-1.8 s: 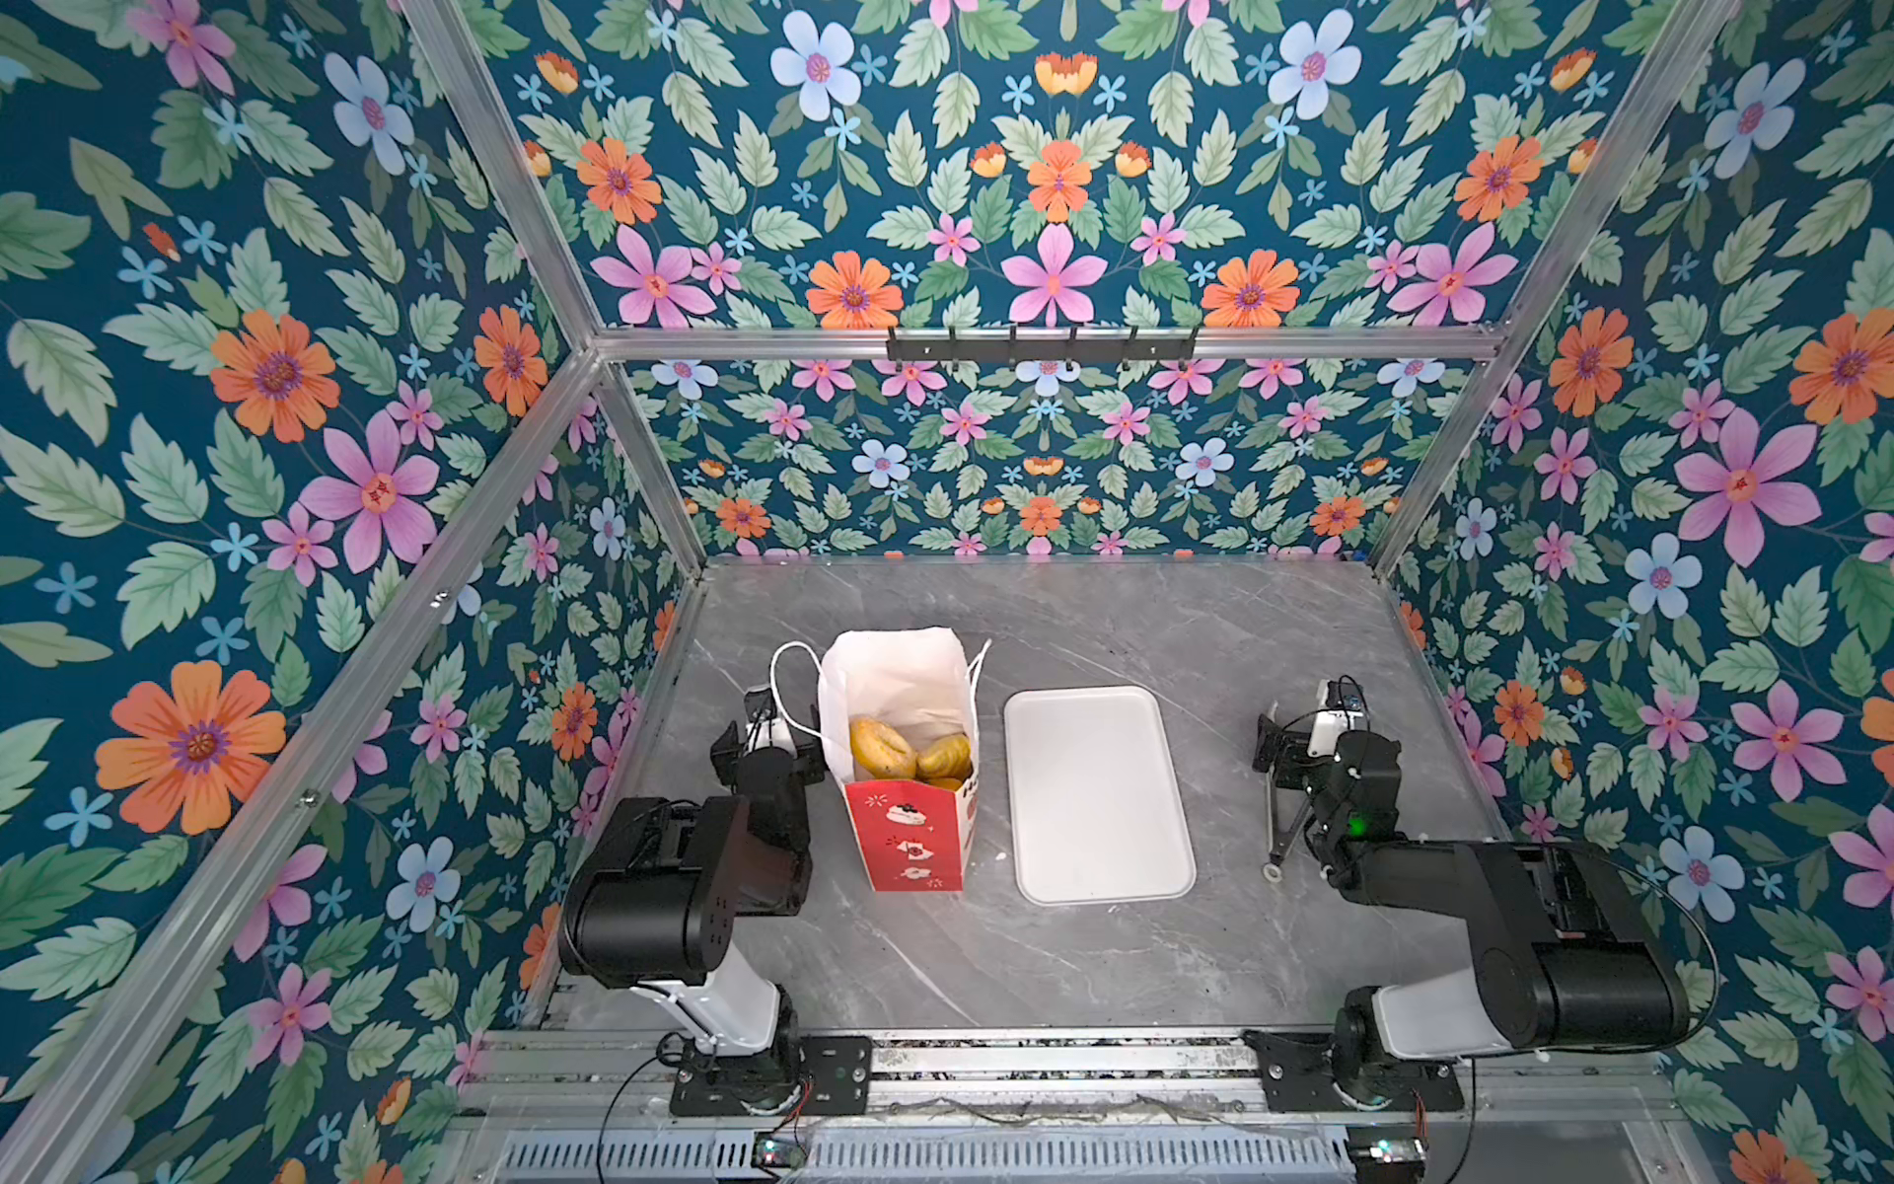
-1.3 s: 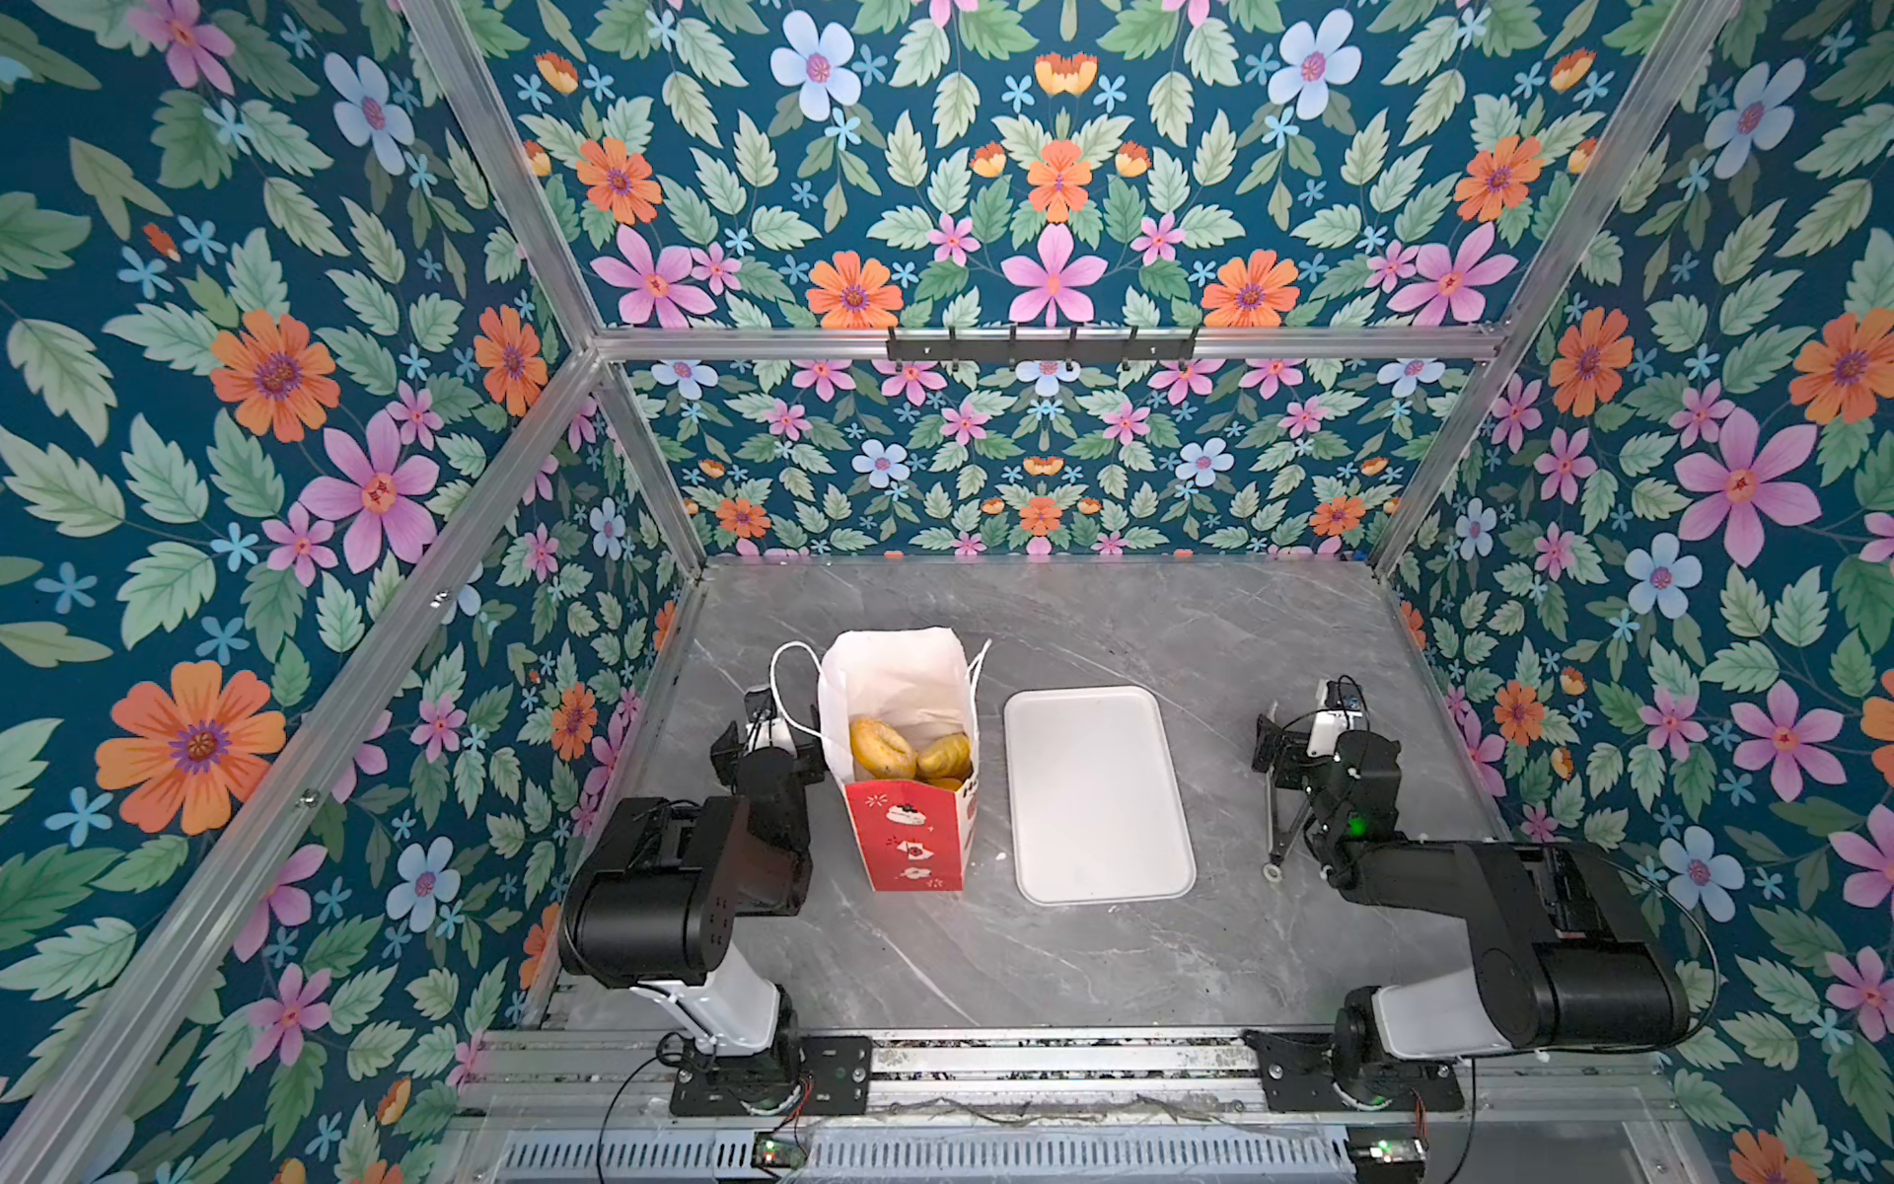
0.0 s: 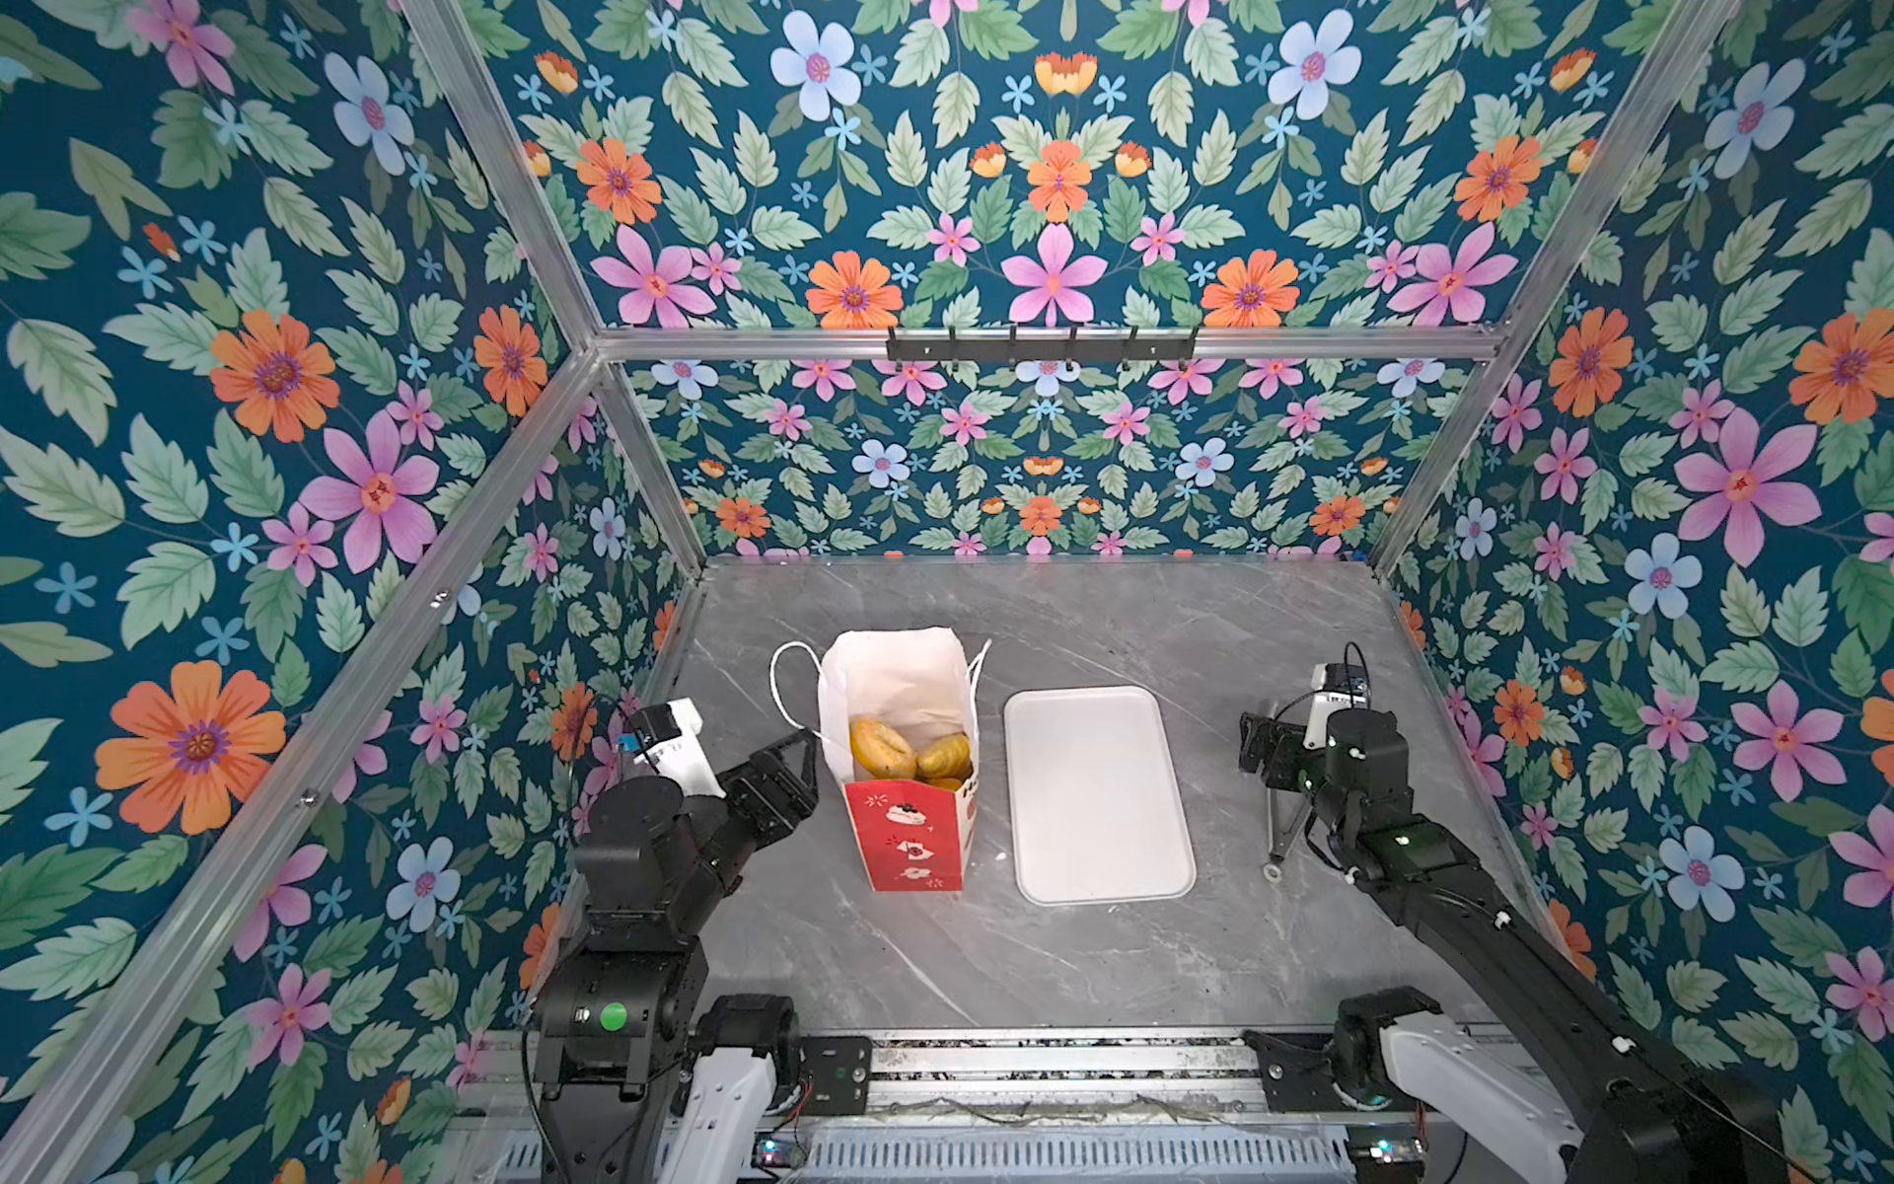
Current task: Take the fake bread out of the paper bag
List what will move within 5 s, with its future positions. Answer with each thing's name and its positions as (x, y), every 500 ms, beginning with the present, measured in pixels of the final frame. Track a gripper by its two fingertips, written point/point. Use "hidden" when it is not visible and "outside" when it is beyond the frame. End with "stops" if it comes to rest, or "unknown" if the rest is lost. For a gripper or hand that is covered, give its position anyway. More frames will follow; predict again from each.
red and white paper bag: (903, 761) (903, 761) (903, 761) (906, 758) (892, 735) (877, 696) (860, 613) (843, 610) (802, 613) (850, 629) (888, 650)
fake ring-shaped bread: (941, 761) (941, 761) (941, 761) (944, 761) (924, 748) (901, 715) (874, 625) (864, 619) hidden hidden hidden
fake oval bread roll: (882, 749) (882, 749) (882, 749) (885, 746) (870, 723) (853, 685) (837, 605) (820, 592) (793, 598) hidden hidden
robot's left gripper: (772, 756)/(818, 731) (808, 744)/(853, 722) (811, 713)/(842, 698) (821, 703)/(849, 690) (832, 688)/(833, 687) (833, 600)/(834, 599) (828, 518)/(828, 518) (800, 512)/(800, 512) (803, 521)/(804, 521) (860, 547)/(860, 547) (928, 588)/(929, 588)
robot's right gripper: (1245, 718)/(1316, 730) (1243, 727)/(1314, 740) (1239, 732)/(1309, 746) (1239, 732)/(1309, 746) (1239, 730)/(1308, 745) (1241, 731)/(1310, 746) (1245, 726)/(1315, 742) (1244, 739)/(1313, 755) (1246, 748)/(1314, 764) (1241, 752)/(1308, 769) (1236, 758)/(1301, 776)

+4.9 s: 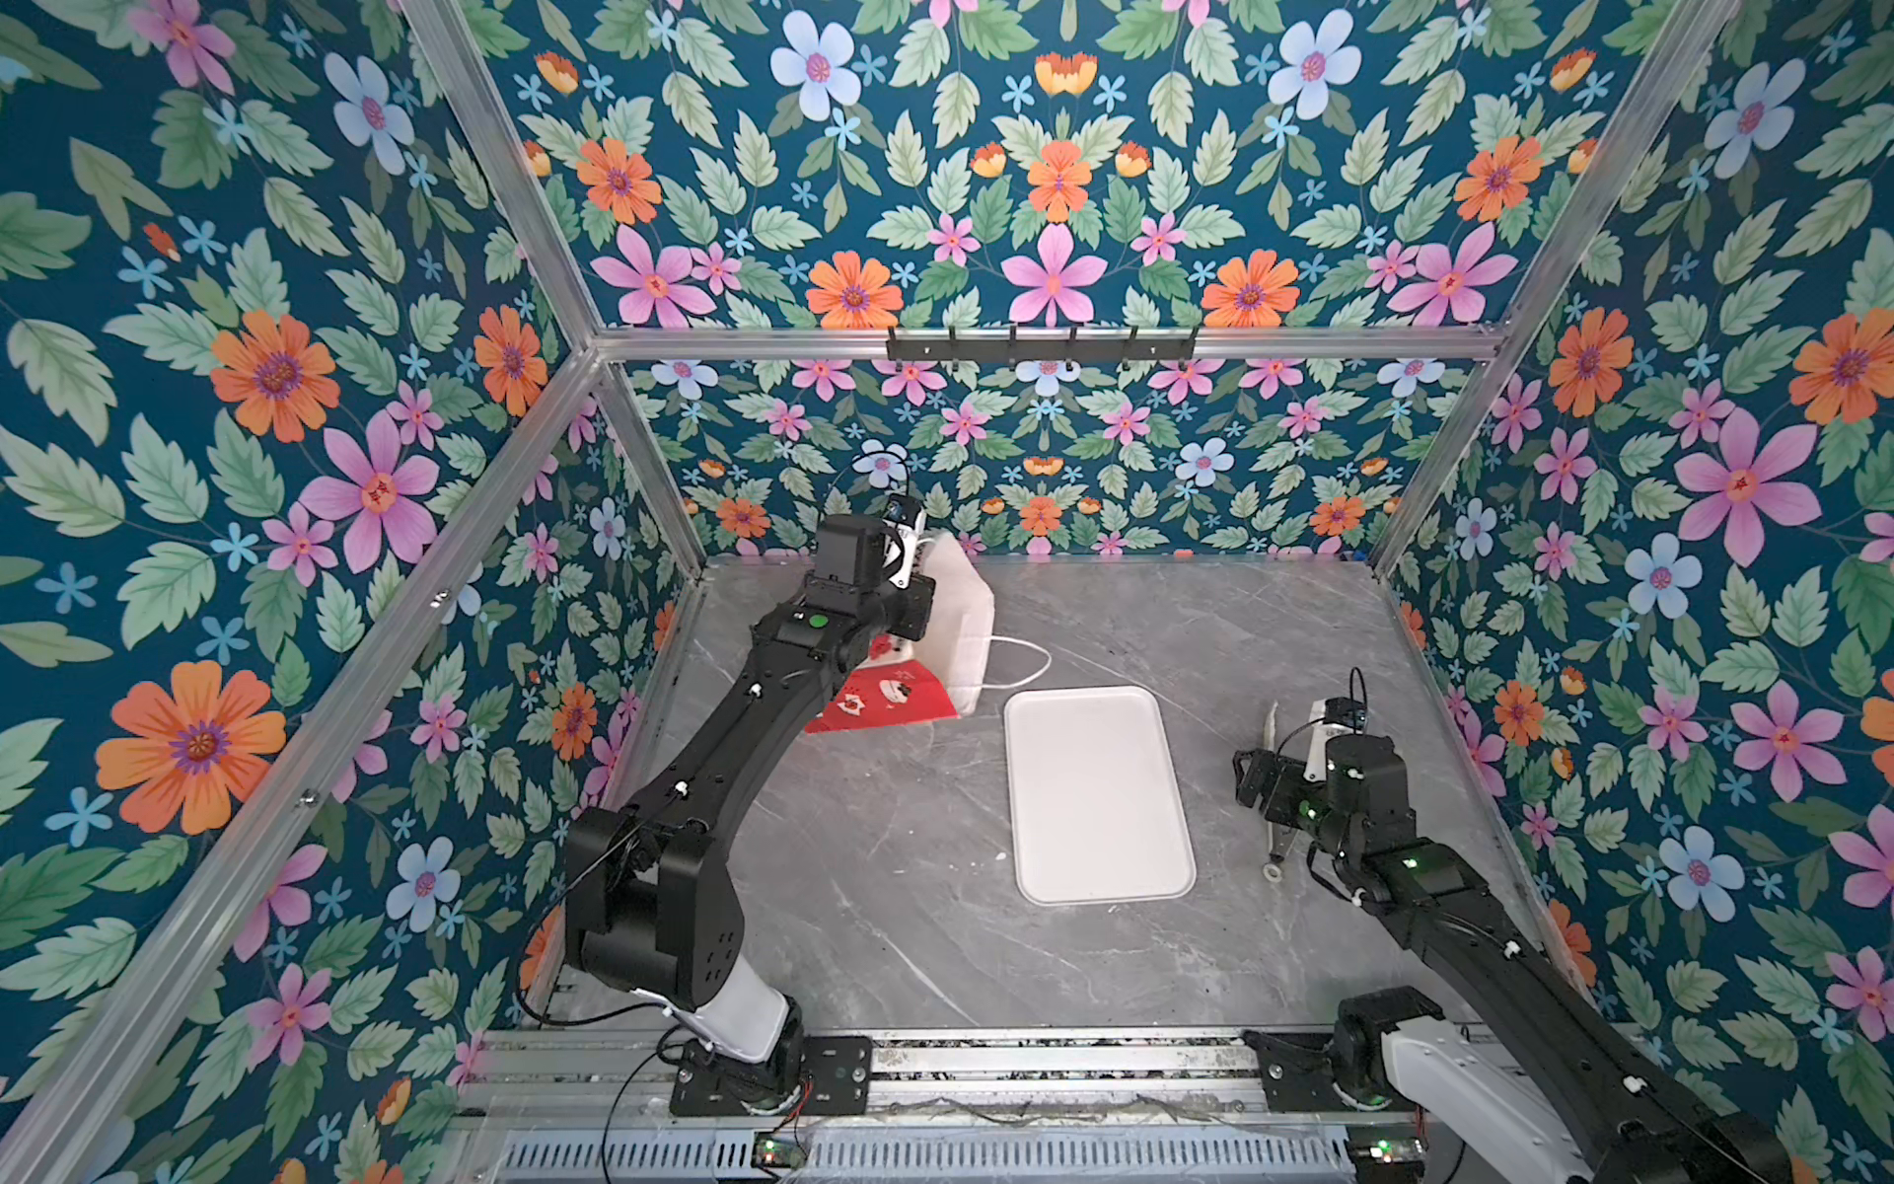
red and white paper bag: (888, 642) (888, 681) stops
metal tongs with white tips: (1290, 787) (1290, 787) (1290, 787) (1290, 787) (1290, 787) (1294, 789) (1277, 793) (1178, 805) (1079, 817) (1034, 787) (1008, 754)
robot's left gripper: (919, 578)/(920, 579) (934, 633)/(935, 633) (923, 654)/(924, 654) (927, 670)/(927, 670) stops
robot's right gripper: (1236, 757)/(1301, 776) (1238, 764)/(1303, 785) (1270, 778)/(1344, 813) (1261, 797)/(1328, 834) (1256, 808)/(1307, 834) (1272, 818)/(1304, 835) (1265, 822)/(1277, 828) (1140, 840)/(1153, 834) (1096, 870)/(1105, 859) (1051, 819)/(1060, 808) (1047, 798)/(1058, 783)

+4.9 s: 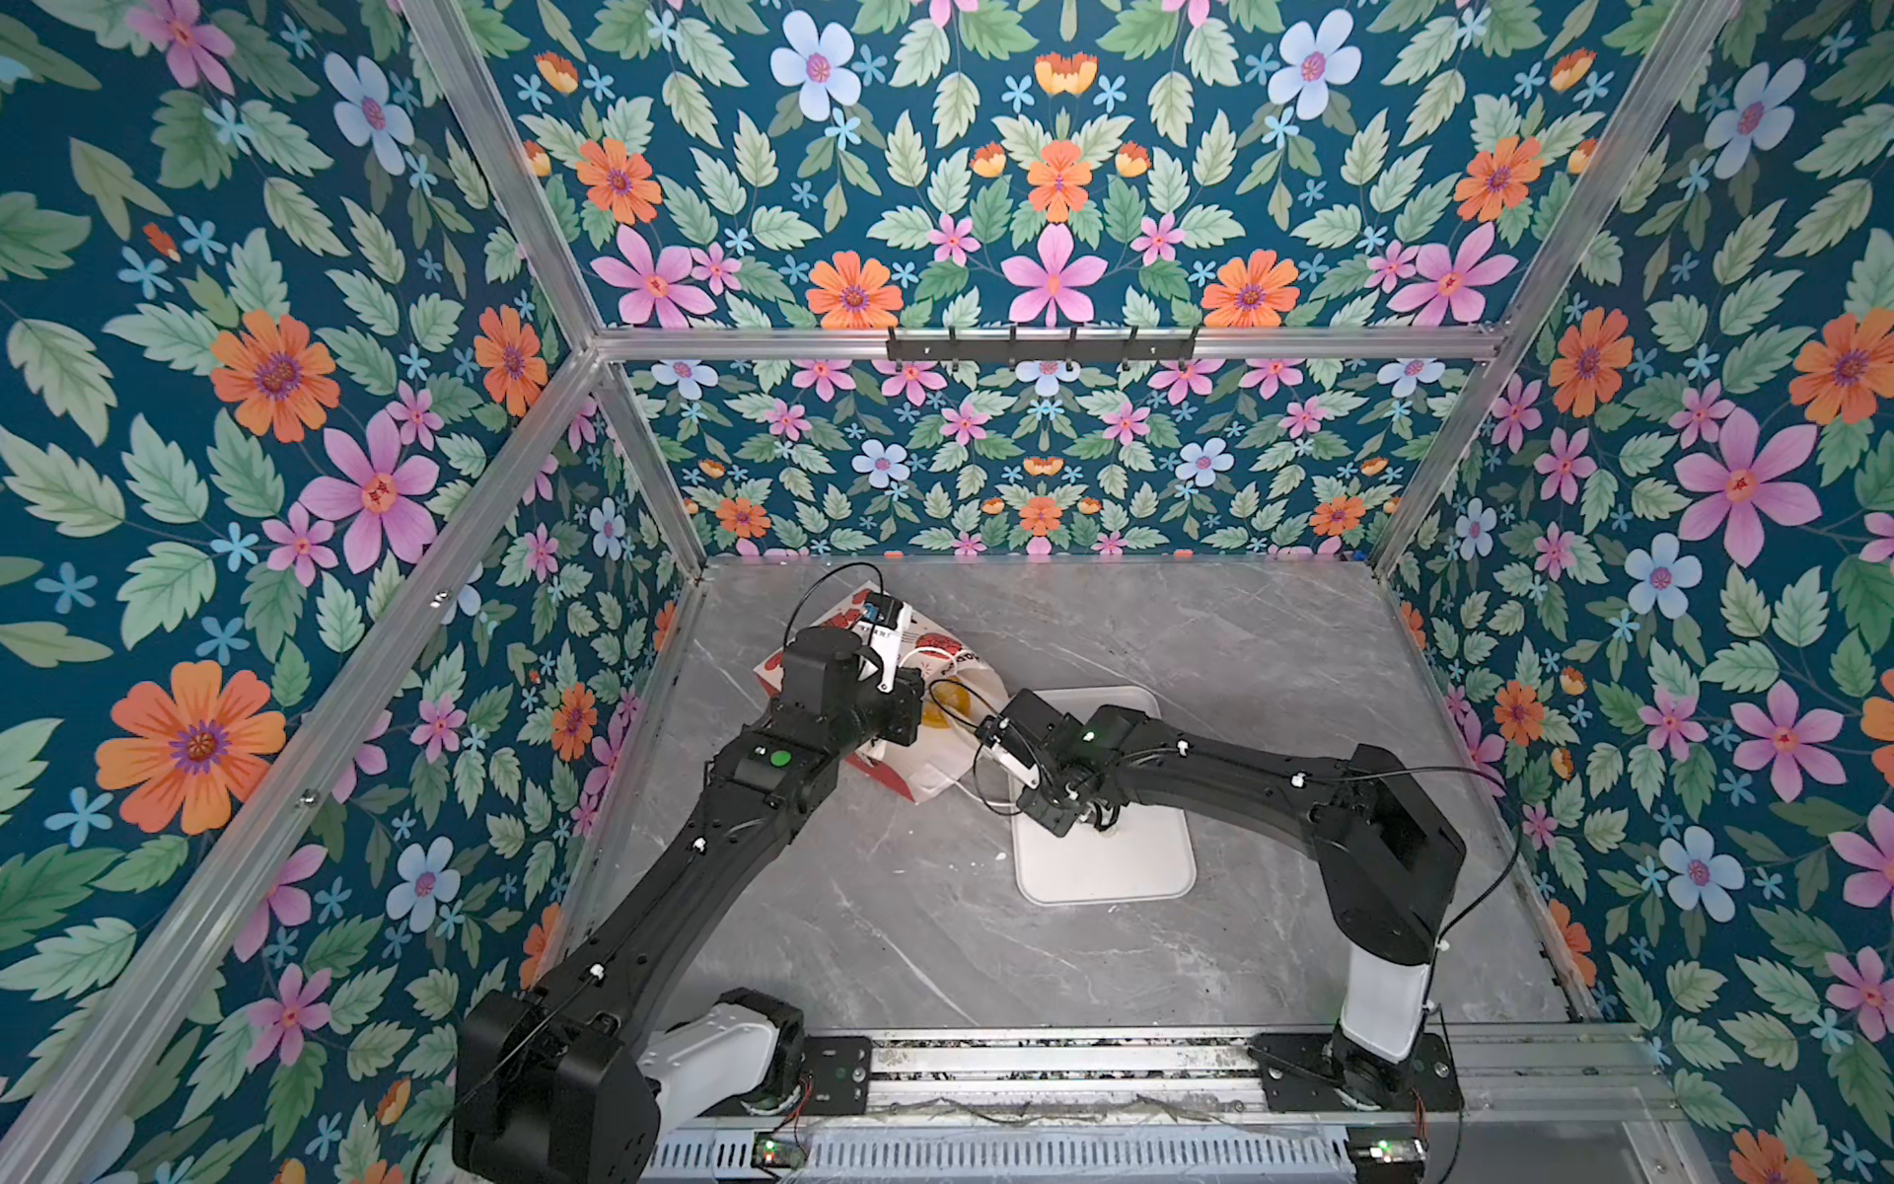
fake ring-shaped bread: (941, 702) (941, 704) (941, 704) (940, 704) (939, 704) (938, 704) (938, 704) (942, 704) (949, 704) (991, 721) (1064, 736)
metal tongs with white tips: (1009, 755) (1003, 749) (1003, 743) (1002, 739) (1001, 735) (1000, 731) (994, 727) (996, 727) (1004, 730) (1062, 767) (1133, 799)
robot's right gripper: (1049, 798)/(1058, 784) (1040, 798)/(1054, 777) (1041, 789)/(1057, 767) (1044, 783)/(1064, 759) (1034, 778)/(1056, 754) (1024, 773)/(1046, 750) (1020, 767)/(1042, 744) (1009, 759)/(1029, 738) (1016, 756)/(1031, 740) (1068, 791)/(1083, 774) (1140, 834)/(1159, 820)

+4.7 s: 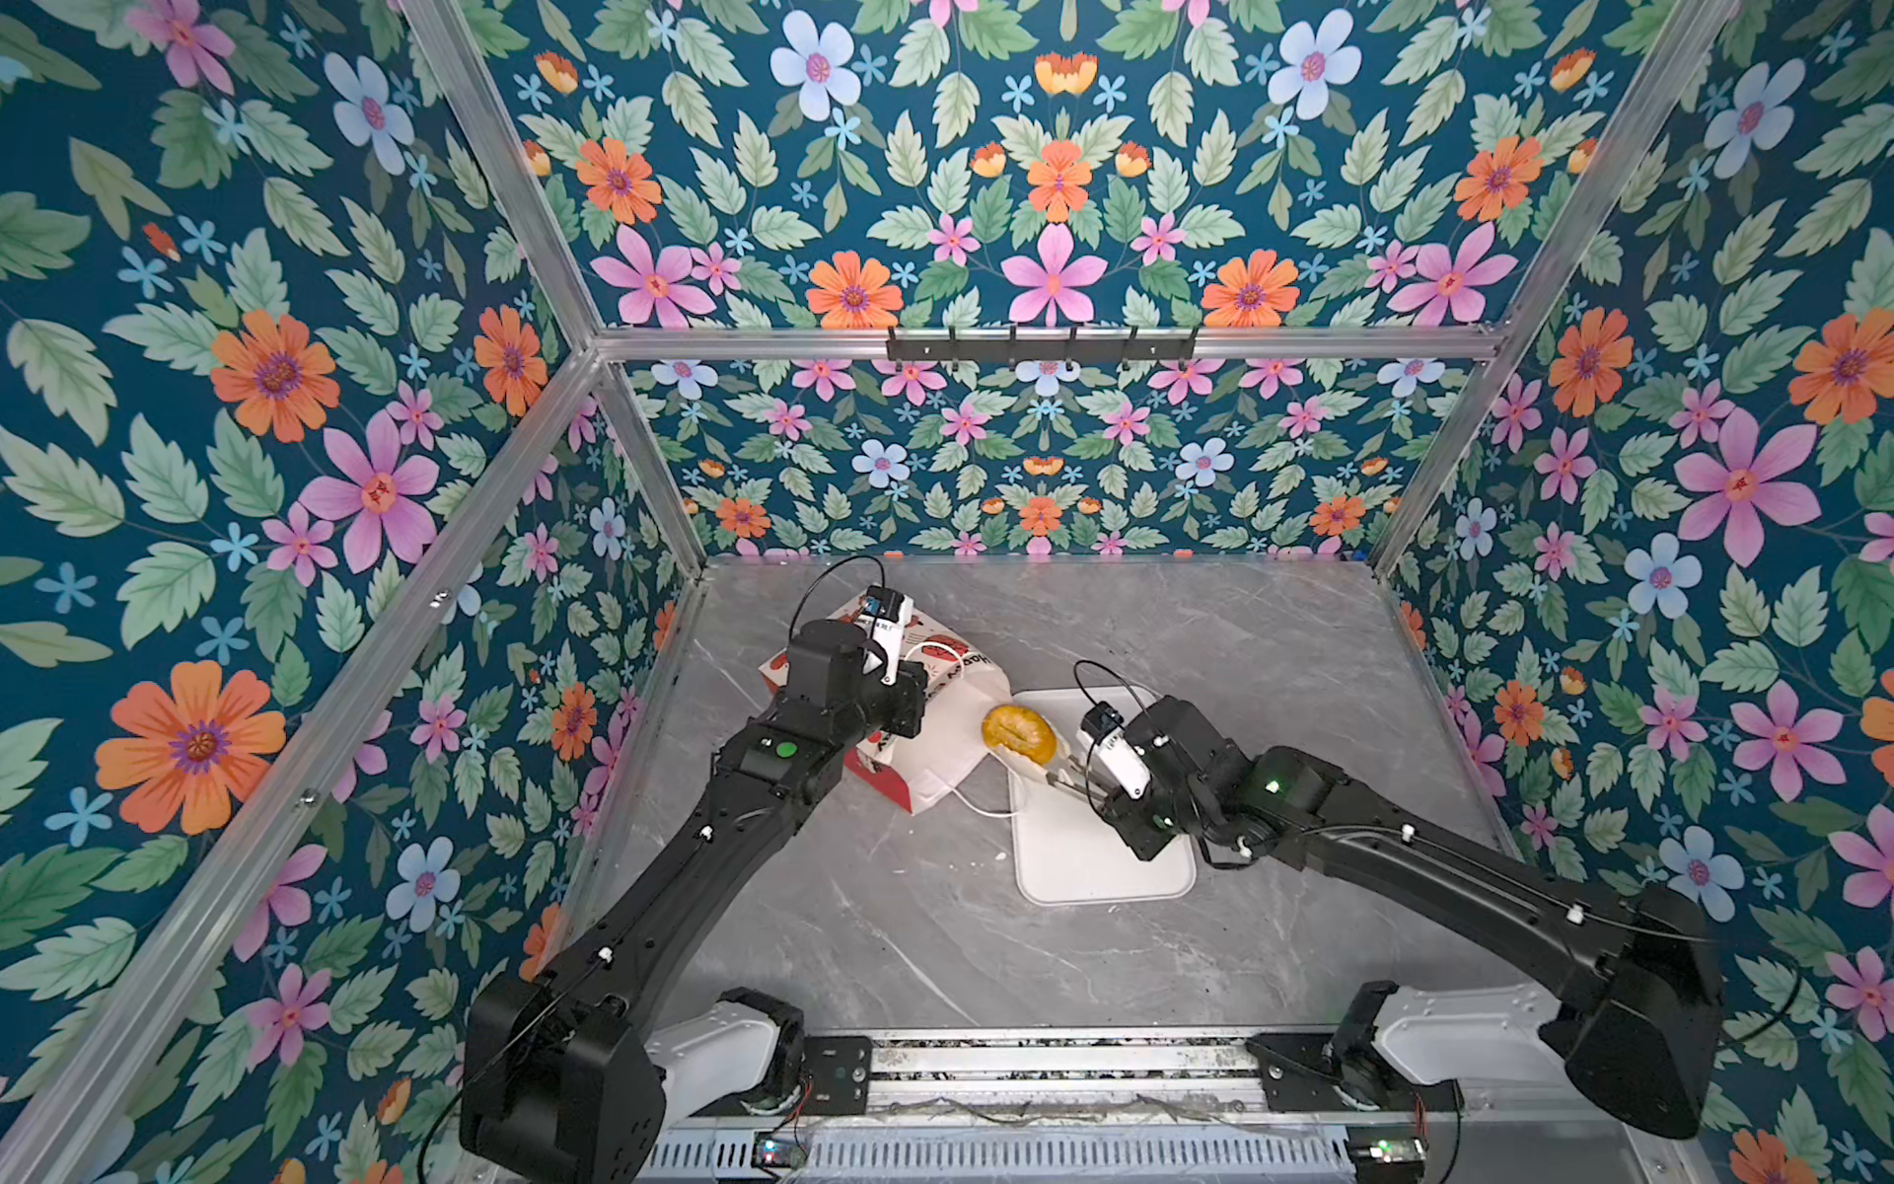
fake ring-shaped bread: (1018, 734) (1099, 737) (1109, 733) (1120, 729) stops
metal tongs with white tips: (1098, 790) (1160, 805) (1162, 799) (1163, 794) (1121, 802) (1072, 812) (1024, 812) (980, 784) (939, 760) (937, 743) (941, 731)
robot's right gripper: (1102, 813)/(1120, 796) (1163, 832)/(1185, 820) (1172, 812)/(1195, 805) (1160, 819)/(1186, 810) (1165, 822)/(1199, 813) (1127, 818)/(1158, 802) (1032, 835)/(1056, 811) (973, 795)/(996, 769) (957, 773)/(977, 749) (959, 752)/(976, 734) (964, 744)/(984, 724)

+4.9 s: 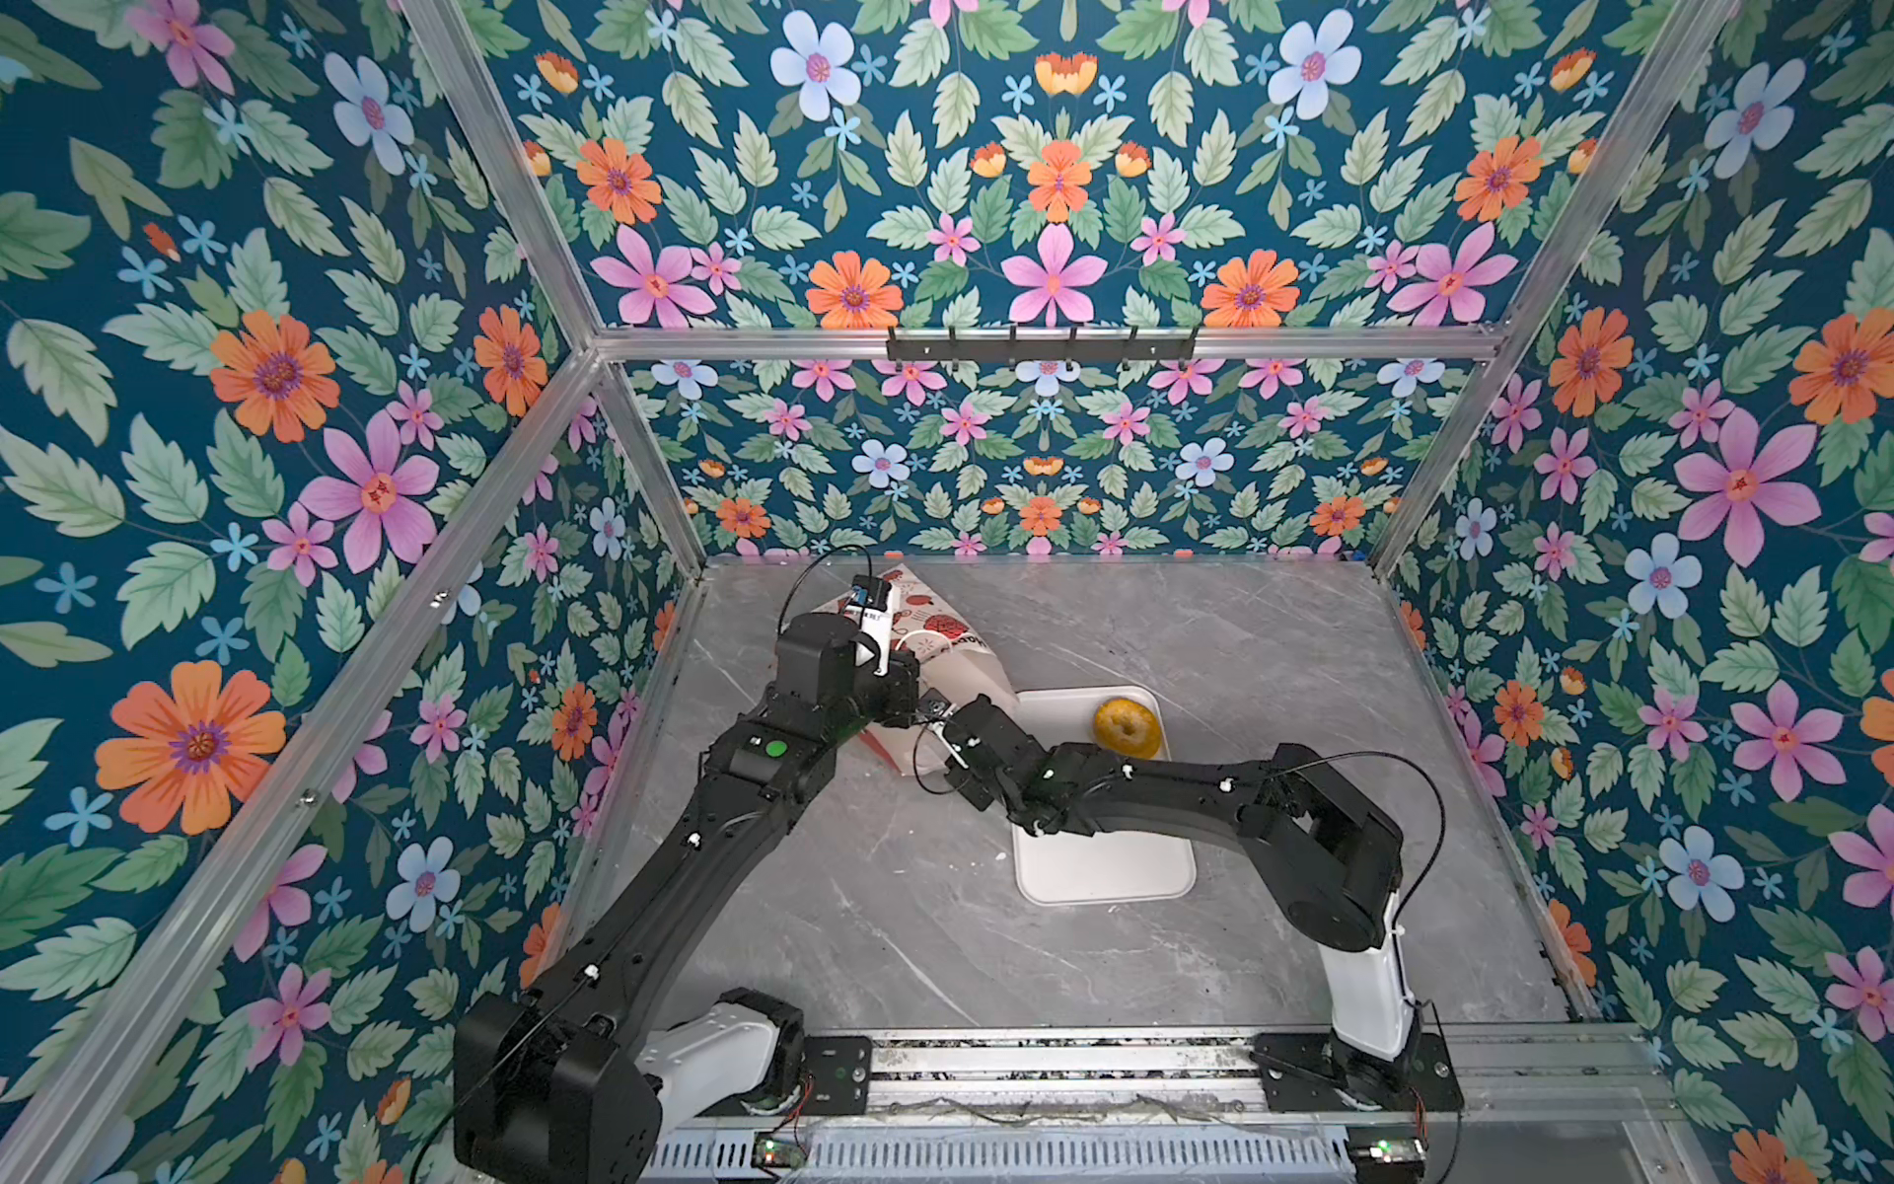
fake croissant: hidden hidden hidden hidden hidden hidden (941, 693) (972, 715) (1003, 737) (1027, 752) (1033, 739)
metal tongs with white tips: (938, 731) (947, 729) (953, 727) (953, 726) (967, 732) (985, 740) (1003, 749) (1043, 777) (1082, 806) (1113, 823) (1122, 812)
robot's left gripper: (918, 655)/(918, 655) (917, 654)/(917, 654) (916, 657)/(917, 657) (917, 658)/(918, 658) (918, 661)/(919, 661) (920, 656)/(921, 656) (921, 650)/(922, 650) (915, 646)/(917, 646) (907, 641)/(908, 641) (868, 638)/(869, 637) (835, 638)/(836, 638)
robot's right gripper: (962, 747)/(980, 728) (969, 739)/(988, 719) (987, 751)/(1006, 731) (981, 743)/(999, 724) (989, 731)/(1004, 716) (991, 740)/(1004, 726) (1011, 765)/(1026, 751) (1051, 818)/(1065, 804) (1103, 848)/(1116, 835) (1146, 873)/(1159, 863) (1153, 863)/(1167, 853)

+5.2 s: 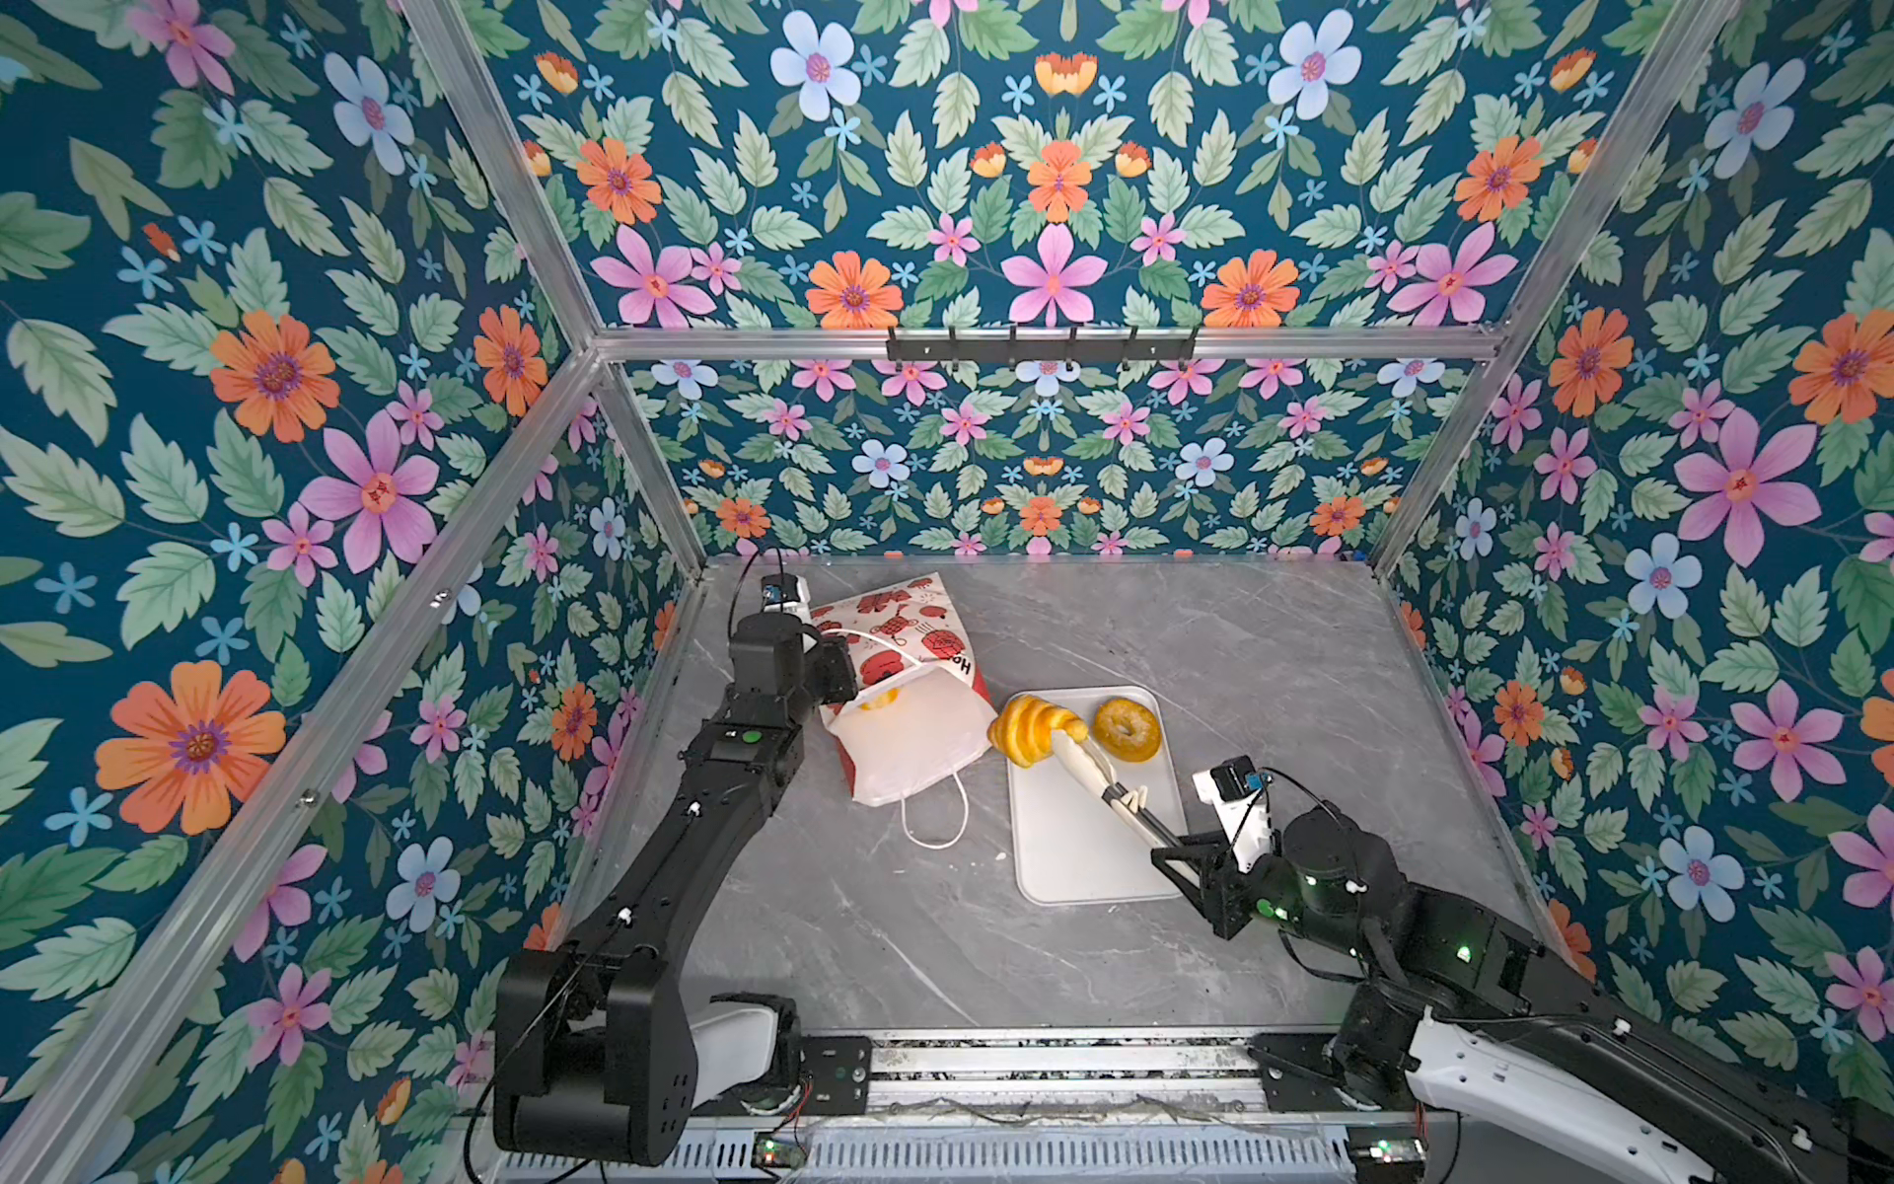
fake croissant: (1036, 728) (1059, 725) (1081, 723) (1051, 729) stops
metal tongs with white tips: (1125, 802) (1134, 799) (1143, 797) (1119, 799) (1120, 802) (1134, 808) (1105, 810) (1048, 809) (991, 808) (962, 793) (944, 778)
robot's right gripper: (1152, 855)/(1167, 845) (1173, 860)/(1187, 851) (1156, 851)/(1170, 846) (1132, 844)/(1145, 840) (1127, 844)/(1141, 841) (1150, 859)/(1166, 857) (1153, 851)/(1181, 847) (1123, 852)/(1141, 844) (1020, 850)/(1037, 833) (974, 811)/(994, 790) (956, 785)/(978, 761)

